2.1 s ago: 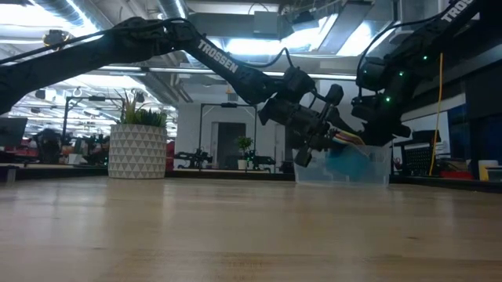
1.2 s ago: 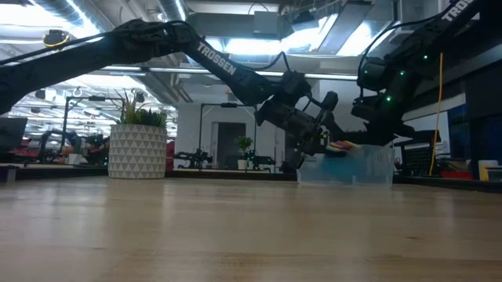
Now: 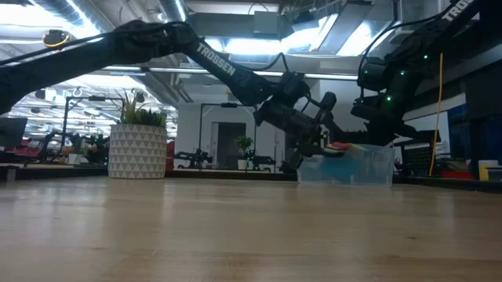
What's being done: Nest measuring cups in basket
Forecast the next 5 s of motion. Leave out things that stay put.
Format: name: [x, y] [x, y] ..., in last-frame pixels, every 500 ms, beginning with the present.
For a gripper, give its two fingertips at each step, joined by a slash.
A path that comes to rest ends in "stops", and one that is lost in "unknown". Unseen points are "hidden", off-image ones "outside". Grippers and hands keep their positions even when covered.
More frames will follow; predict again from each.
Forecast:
robot's left gripper: [345, 156]/[354, 141] [343, 156]/[351, 140] [343, 154]/[351, 139] [338, 159]/[346, 146] [336, 160]/[345, 147] stops

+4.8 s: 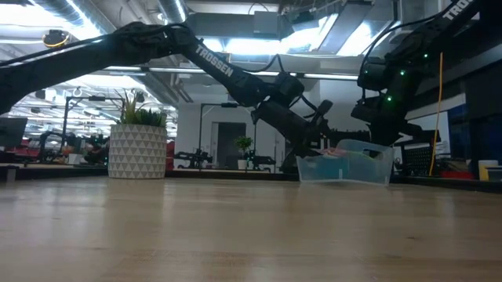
nested colorful measuring cups: [340, 165] [341, 165] [341, 166] [341, 167] [343, 167] [345, 166] [346, 166] [347, 167] stops
clear plastic basket: [345, 163] [347, 163] [346, 165] [347, 165] [347, 166] [349, 165] [351, 165] [351, 165] [352, 166] stops
robot's left gripper: [332, 162]/[340, 149] [335, 157]/[344, 145] [331, 164]/[341, 153] [328, 165]/[339, 156] [320, 164]/[331, 154] [324, 158]/[334, 148] [322, 157]/[332, 148] [325, 155]/[335, 146] [327, 151]/[337, 141] [328, 134]/[336, 123] [328, 97]/[335, 88]
robot's right gripper: [376, 164]/[376, 164] [375, 163]/[375, 163] [374, 163]/[375, 163] [374, 163]/[374, 163] [375, 163]/[375, 163] [379, 165]/[379, 165] [381, 166]/[382, 166] [379, 162]/[382, 163] [376, 160]/[380, 161] [379, 155]/[383, 156] [379, 118]/[383, 120]

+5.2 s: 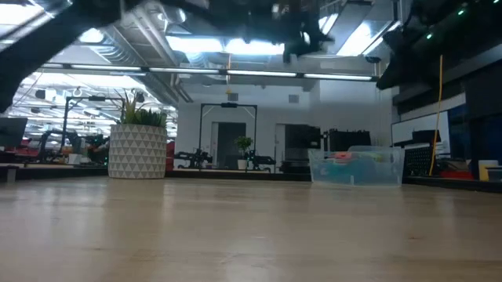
robot's left gripper: [329, 58]/[337, 50] outside outside [168, 26]/[166, 17] [140, 58]/[136, 51] [136, 56]/[133, 49] [136, 58]/[134, 52] [136, 62]/[136, 57] [136, 62]/[136, 56] [135, 75]/[135, 72] [127, 63]/[114, 58]
robot's right gripper: [378, 95]/[380, 97] [389, 58]/[390, 60] [396, 45]/[397, 48] [396, 43]/[396, 46] [398, 50]/[399, 53] [412, 33]/[411, 37] [435, 30]/[433, 34] [405, 35]/[401, 40] [390, 75]/[387, 80] [386, 94]/[384, 97] [385, 96]/[383, 97]

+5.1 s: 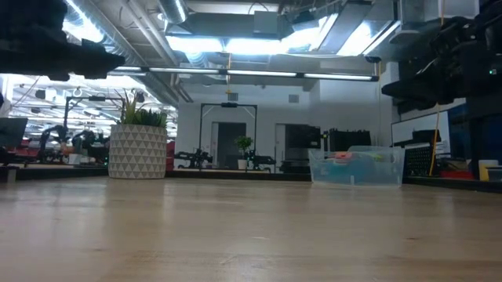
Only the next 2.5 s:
robot's left gripper: [123, 61]/[107, 57] [137, 73]/[129, 73] [141, 79]/[136, 79] stops

